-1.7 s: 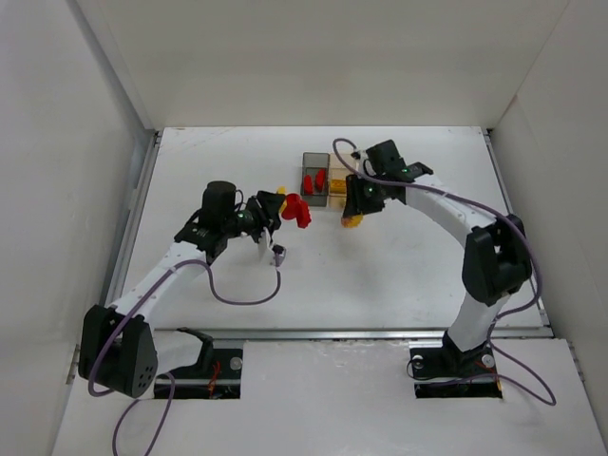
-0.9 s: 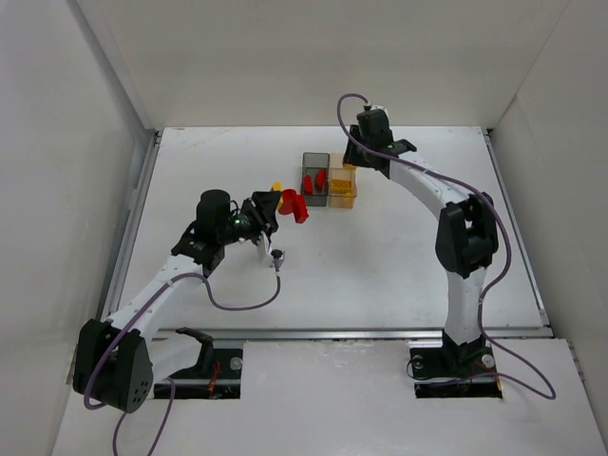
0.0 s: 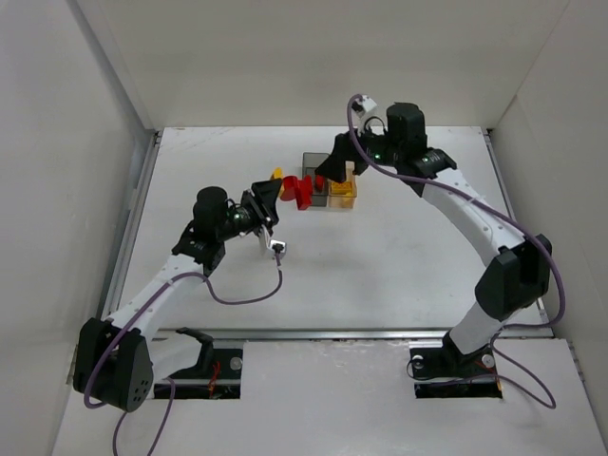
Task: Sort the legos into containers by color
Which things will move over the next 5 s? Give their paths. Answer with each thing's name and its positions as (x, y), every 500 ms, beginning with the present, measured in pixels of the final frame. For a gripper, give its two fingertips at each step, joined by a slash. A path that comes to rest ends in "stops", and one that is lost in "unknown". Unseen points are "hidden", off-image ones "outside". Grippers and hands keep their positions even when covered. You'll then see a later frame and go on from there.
red rectangular lego brick: (304, 194) (308, 192) (303, 201) (278, 230) (274, 239) (274, 241) (280, 239) (317, 168) (321, 167) (317, 173) (316, 171)
red rounded lego piece: (290, 188) (295, 185) (297, 181) (294, 179) (216, 156) (174, 154) hidden (220, 168) (223, 171) (237, 174) (265, 165)
yellow lego brick: (277, 180) (282, 177) (283, 174) (281, 172) hidden hidden hidden hidden hidden (237, 181) (255, 171)
robot's left gripper: (282, 182)/(279, 188) (289, 178)/(286, 185) (288, 174)/(284, 180) (287, 174)/(283, 181) (200, 142)/(210, 150) (174, 170)/(186, 172) (171, 165)/(184, 165) (196, 168)/(208, 172) (212, 178)/(223, 183) (225, 180)/(234, 187) (261, 162)/(267, 173)
robot's right gripper: (315, 171)/(332, 157) (301, 200)/(312, 189) (303, 196)/(306, 194) (307, 184)/(307, 184) (279, 219)/(295, 206) (261, 249)/(273, 228) (274, 244)/(279, 236) (310, 151)/(319, 151) (307, 165)/(329, 170) (302, 149)/(326, 150) (278, 166)/(284, 154)

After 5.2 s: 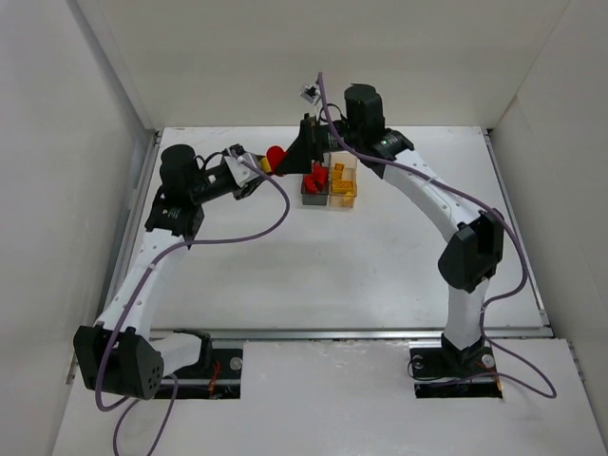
red rounded lego piece: (276, 160) (281, 160) (317, 155) (316, 182) (315, 183) (315, 183) hidden hidden (315, 183) stops
yellow lego brick: (265, 165) (268, 162) hidden hidden (264, 182) (296, 175) (302, 176) (314, 171) (343, 181) (348, 186) (349, 186)
robot's left gripper: (267, 159)/(273, 170) (270, 156)/(275, 168) (253, 174)/(260, 183) (247, 175)/(256, 184) (259, 174)/(267, 184) (300, 172)/(302, 182) (303, 172)/(304, 183) (290, 150)/(305, 182) (251, 153)/(282, 173) (248, 153)/(279, 173) (204, 183)/(240, 191)
robot's right gripper: (274, 170)/(279, 161) (273, 163)/(275, 161) (309, 154)/(316, 157) (305, 169)/(325, 175) (308, 164)/(330, 155) (292, 198)/(298, 175) (296, 195)/(299, 183) (311, 176)/(318, 169) (340, 181)/(352, 181) (336, 158)/(365, 159) (491, 136)/(519, 157)

